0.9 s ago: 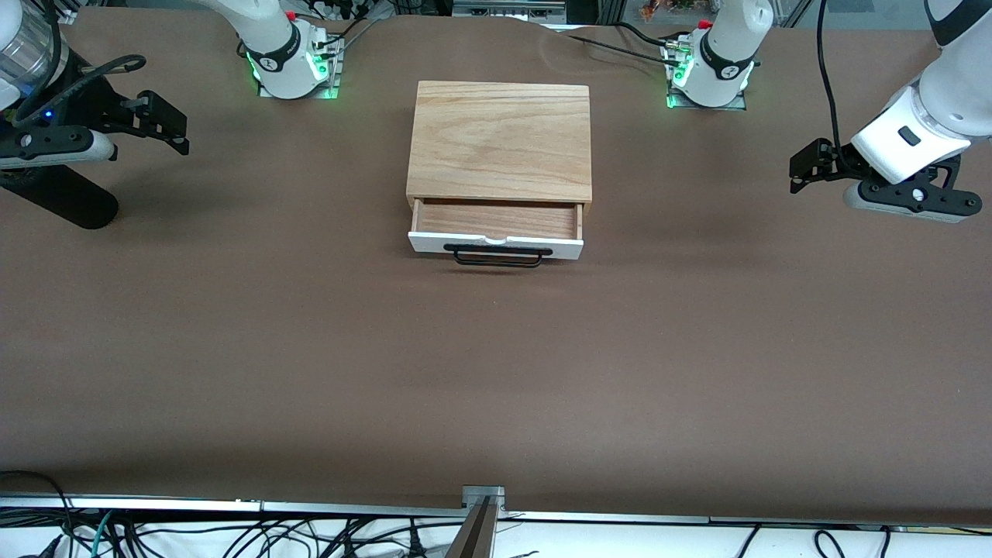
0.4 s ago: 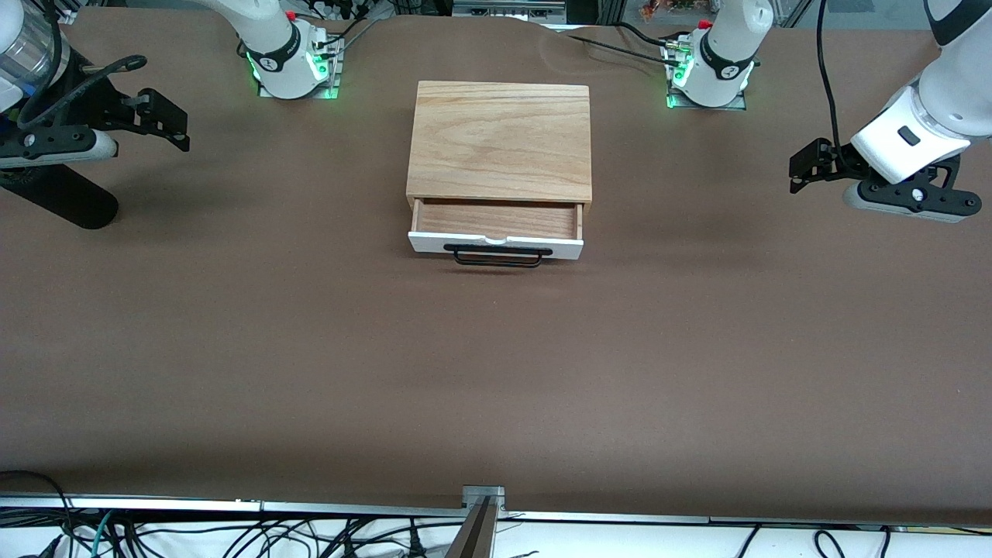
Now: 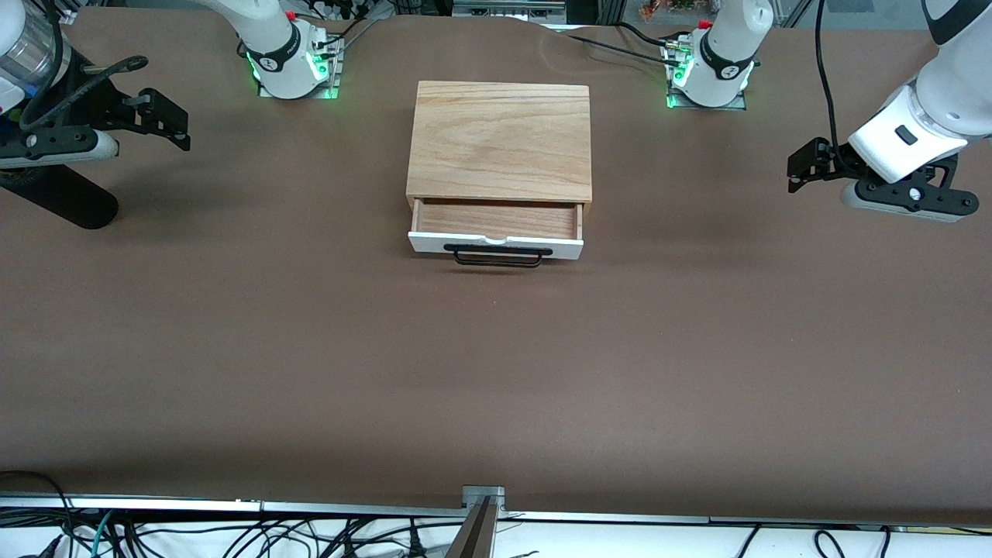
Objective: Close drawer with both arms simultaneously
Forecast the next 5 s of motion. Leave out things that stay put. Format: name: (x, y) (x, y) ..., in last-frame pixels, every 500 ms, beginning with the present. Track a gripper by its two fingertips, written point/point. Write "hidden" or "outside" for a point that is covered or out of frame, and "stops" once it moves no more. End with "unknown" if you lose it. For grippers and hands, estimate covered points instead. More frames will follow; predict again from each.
robot's left gripper: (792, 186)/(854, 196) (794, 184)/(856, 195) (793, 184)/(856, 194) (795, 184)/(858, 194) (794, 184)/(856, 194) (794, 184)/(856, 194) (774, 185)/(834, 197) (641, 215)/(685, 233) (552, 245)/(590, 261) (520, 261)/(552, 276) (510, 263)/(540, 279)
robot's right gripper: (120, 150)/(185, 145) (120, 150)/(185, 145) (121, 150)/(186, 145) (122, 151)/(187, 146) (123, 151)/(187, 146) (123, 151)/(187, 146) (172, 179)/(230, 171) (299, 263)/(347, 254) (388, 278)/(429, 269) (419, 280)/(457, 272) (421, 261)/(456, 255)

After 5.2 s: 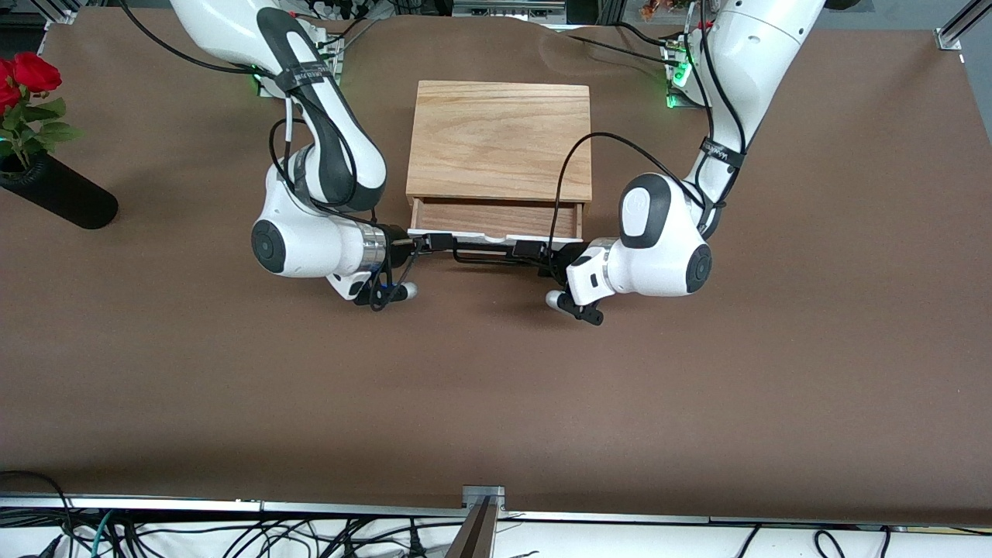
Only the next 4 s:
white-fronted wooden drawer: (496, 229) (497, 223) (497, 216) (498, 210) stops
robot's left gripper: (509, 254)/(538, 270) (510, 247)/(539, 262) (516, 232)/(543, 246) (517, 215)/(543, 229) (517, 213)/(543, 227) (518, 206)/(545, 220) (625, 241)/(663, 265) (756, 222)/(811, 245) (787, 196)/(848, 209)
robot's right gripper: (417, 250)/(452, 244) (417, 248)/(451, 243) (421, 234)/(455, 229) (430, 216)/(464, 209) (425, 218)/(459, 213) (322, 247)/(363, 240) (195, 256)/(251, 251) (169, 232)/(227, 228) (152, 194)/(209, 194)

